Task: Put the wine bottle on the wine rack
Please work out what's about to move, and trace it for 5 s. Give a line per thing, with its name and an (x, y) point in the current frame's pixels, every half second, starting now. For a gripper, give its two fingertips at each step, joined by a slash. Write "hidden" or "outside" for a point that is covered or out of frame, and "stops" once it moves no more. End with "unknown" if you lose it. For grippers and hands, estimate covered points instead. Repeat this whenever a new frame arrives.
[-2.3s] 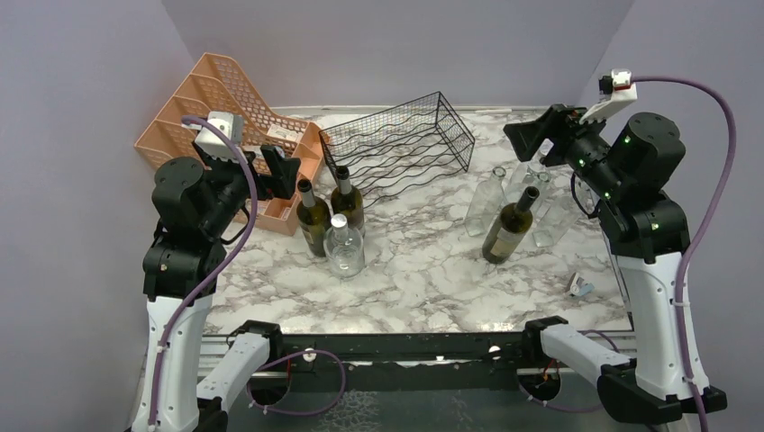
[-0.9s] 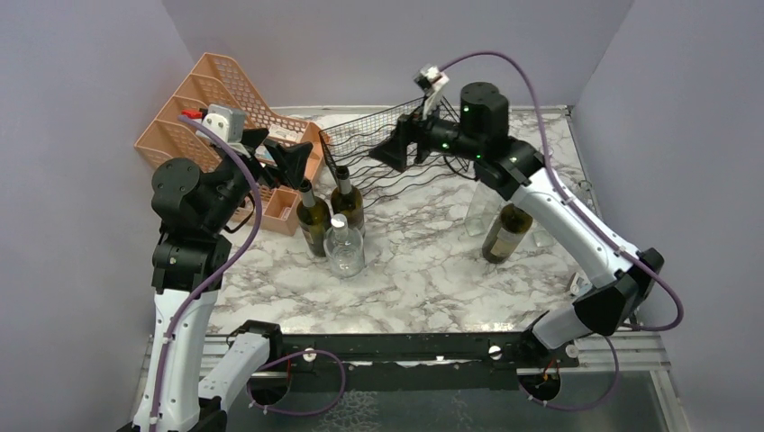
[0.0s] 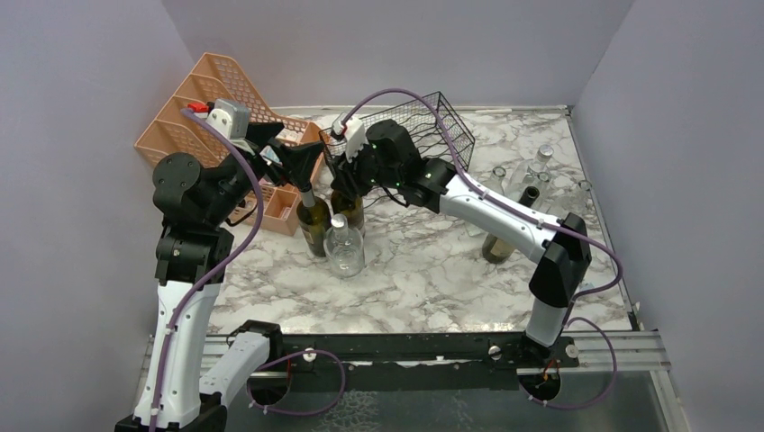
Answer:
dark wine bottle with brown label: (347, 205) (357, 209) (405, 211) (420, 194) (425, 185) (424, 180) (422, 172) (416, 169) (411, 167) (407, 168) (404, 168)
robot's left gripper: (284, 122)/(322, 140) (298, 123)/(332, 153) (336, 131)/(356, 167) (403, 158)/(416, 193) (415, 172)/(425, 208) (424, 176)/(432, 207) (419, 165)/(430, 197) (420, 150)/(423, 182) (423, 144)/(417, 168) (425, 150)/(416, 173) (422, 151)/(412, 173)
robot's right gripper: (331, 187)/(339, 177) (344, 188)/(350, 180) (397, 184)/(406, 176) (422, 160)/(433, 154) (426, 154)/(437, 148) (428, 149)/(439, 144) (432, 163)/(465, 148) (446, 175)/(478, 157) (440, 200)/(464, 186) (432, 223)/(448, 213) (427, 224)/(436, 219)

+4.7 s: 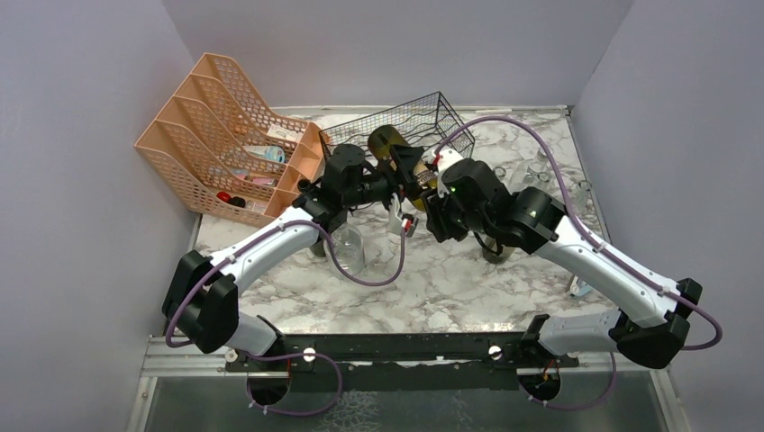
dark wine bottle with brown label: (406, 168) (402, 167) (422, 152) (437, 157) (404, 207) (400, 224) (389, 224) (380, 218) (370, 202) (358, 187) (355, 181)
robot's left gripper: (424, 151)/(415, 174) (421, 151)/(411, 173) (423, 138)/(416, 166) (388, 108)/(411, 146) (345, 88)/(388, 108) (335, 113)/(377, 131) (331, 107)/(375, 123) stops
robot's right gripper: (428, 225)/(443, 216) (427, 223)/(437, 217) (438, 208)/(449, 204) (450, 209)/(461, 207) (431, 250)/(440, 245) (429, 264)/(438, 259) (418, 266)/(426, 261) (403, 260)/(412, 256) (383, 247)/(391, 244) (367, 229)/(376, 227) (364, 218)/(372, 216)

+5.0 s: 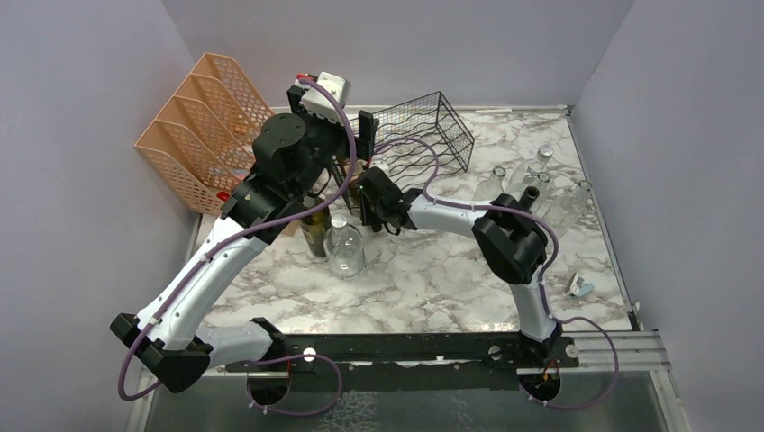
clear glass bottle: (485, 203) (485, 203) (485, 203) (485, 203) (485, 203) (485, 203) (485, 203) (469, 195) (461, 198) (456, 200) (453, 200)
robot's left gripper: (333, 103)/(376, 119) (330, 104)/(374, 120) (321, 105)/(366, 121) (318, 133)/(360, 152) (339, 158)/(374, 180) (351, 167)/(381, 194) (359, 175)/(386, 203) (379, 176)/(402, 202) (409, 187)/(431, 213) (419, 188)/(442, 217) (427, 188)/(447, 220)
robot's right gripper: (362, 217)/(371, 216) (353, 214)/(369, 210) (365, 197)/(385, 192) (412, 191)/(435, 185) (487, 154)/(514, 156) (494, 165)/(512, 166) (490, 173)/(502, 174) (477, 165)/(488, 163) (467, 170)/(478, 169) stops

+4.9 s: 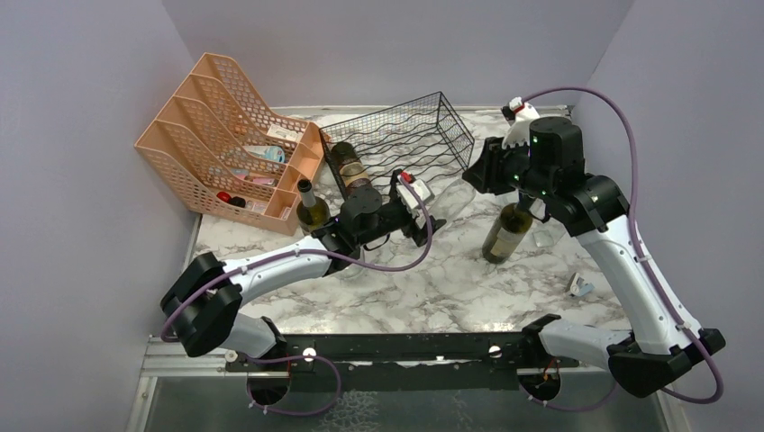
clear glass bottle: (454, 200) (453, 197) (454, 193) (459, 200) (451, 188) (448, 180) (448, 177) (456, 169) (446, 186) (419, 203) (407, 210)
robot's left gripper: (425, 189)/(445, 220) (433, 189)/(450, 221) (440, 190)/(450, 213) (441, 187)/(448, 210) (453, 159)/(450, 179) (457, 159)/(451, 178) (456, 159)/(449, 178) (448, 150)/(444, 184) (399, 120)/(431, 152) (363, 123)/(405, 141) (343, 132)/(386, 146)
robot's right gripper: (465, 174)/(475, 172) (467, 170)/(477, 169) (472, 168)/(481, 168) (472, 171)/(496, 168) (470, 187)/(494, 176) (456, 207)/(478, 196) (456, 208)/(474, 199) (462, 195)/(482, 189) (453, 214)/(471, 208) (431, 229)/(448, 222) (417, 236)/(435, 228)

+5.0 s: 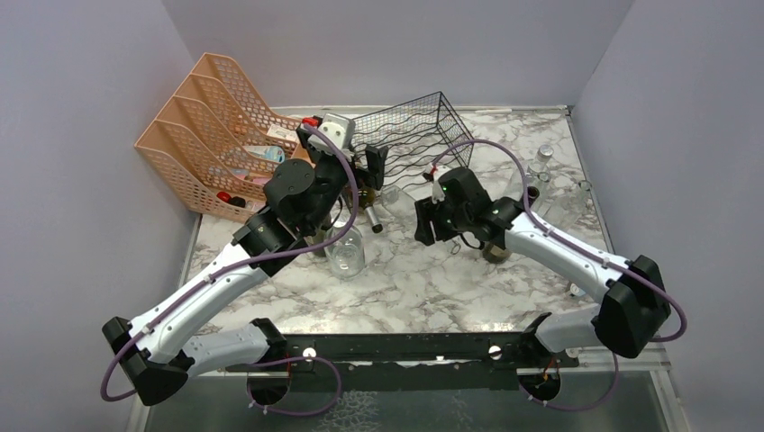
dark wine bottle with brown label: (357, 181) (357, 181) (357, 181) (357, 181) (356, 179) (355, 174) (355, 174) (355, 174) (355, 174) (354, 174) (351, 167)
clear glass bottle: (407, 210) (405, 202) (396, 187) (387, 171) (383, 163) (382, 159) stops
robot's left gripper: (343, 132)/(386, 147) (338, 137)/(381, 153) (346, 139)/(387, 157) (348, 138)/(388, 156) (350, 141)/(390, 160) (352, 142)/(392, 163) stops
robot's right gripper: (417, 236)/(435, 228) (407, 225)/(426, 219) (390, 209)/(409, 206) (379, 195)/(397, 191) (376, 189)/(394, 185) (375, 184)/(393, 180) (375, 183)/(397, 179) (379, 183)/(402, 178) (390, 199)/(406, 195) (394, 200)/(403, 198) (391, 196)/(399, 194)

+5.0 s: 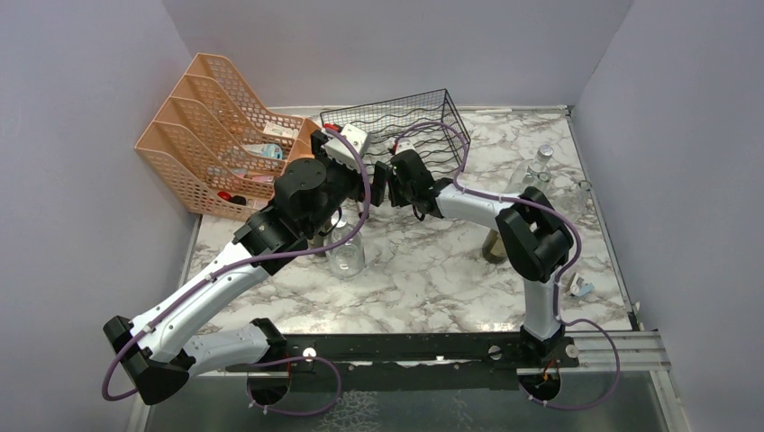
green wine bottle with pale label: (509, 229) (509, 229) (509, 229) (509, 229) (509, 229) (509, 229) (509, 229) (509, 229) (504, 229) (488, 229) (467, 226)
robot's left gripper: (350, 147)/(389, 168) (350, 147)/(389, 168) (350, 147)/(389, 168) (349, 147)/(388, 167) (343, 145)/(383, 166) (353, 155)/(390, 179) (362, 160)/(398, 183) (369, 163)/(403, 185) (389, 164)/(420, 188) (418, 190)/(442, 218) (436, 211)/(456, 242)
robot's right gripper: (391, 196)/(399, 194) (391, 199)/(399, 197) (386, 188)/(394, 187) (381, 187)/(400, 184) (402, 160)/(425, 156) (491, 163)/(523, 165) (521, 182)/(555, 189) (518, 190)/(541, 194) (516, 190)/(528, 191) (493, 184)/(505, 183) (471, 184)/(482, 182)

